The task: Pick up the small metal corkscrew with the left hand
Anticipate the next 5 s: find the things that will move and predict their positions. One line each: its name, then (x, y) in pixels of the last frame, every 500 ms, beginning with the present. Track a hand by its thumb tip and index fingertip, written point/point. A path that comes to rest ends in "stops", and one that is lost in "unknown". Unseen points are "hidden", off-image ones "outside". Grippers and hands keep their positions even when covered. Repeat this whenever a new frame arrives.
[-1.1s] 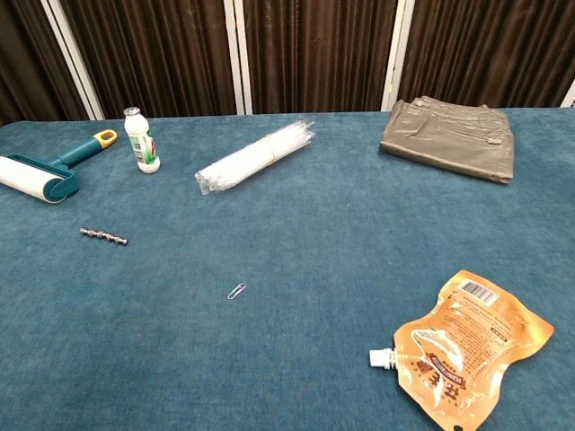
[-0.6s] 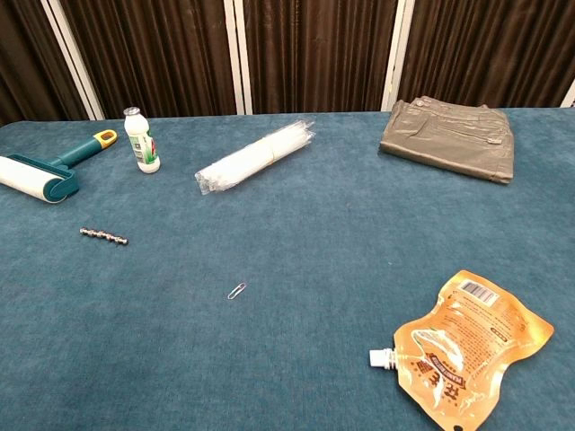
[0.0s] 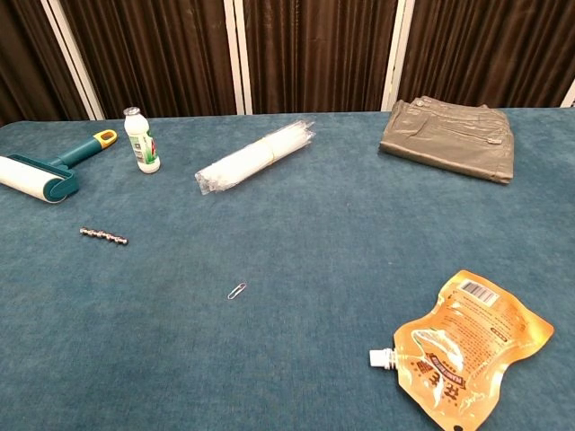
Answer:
small metal corkscrew: (104, 236) (104, 236) (104, 236) (104, 236) (104, 236) (104, 236) (105, 236) (111, 230) (116, 224) (131, 218) (164, 221)
left robot hand: outside (49, 221)/(65, 196) (82, 228)/(91, 212) (107, 237)/(114, 224) (115, 242)/(121, 230) (121, 246)/(125, 235) (125, 245)/(128, 239) (126, 235)/(130, 230) (119, 221)/(123, 215) (123, 208)/(127, 201) (153, 208)/(158, 201)

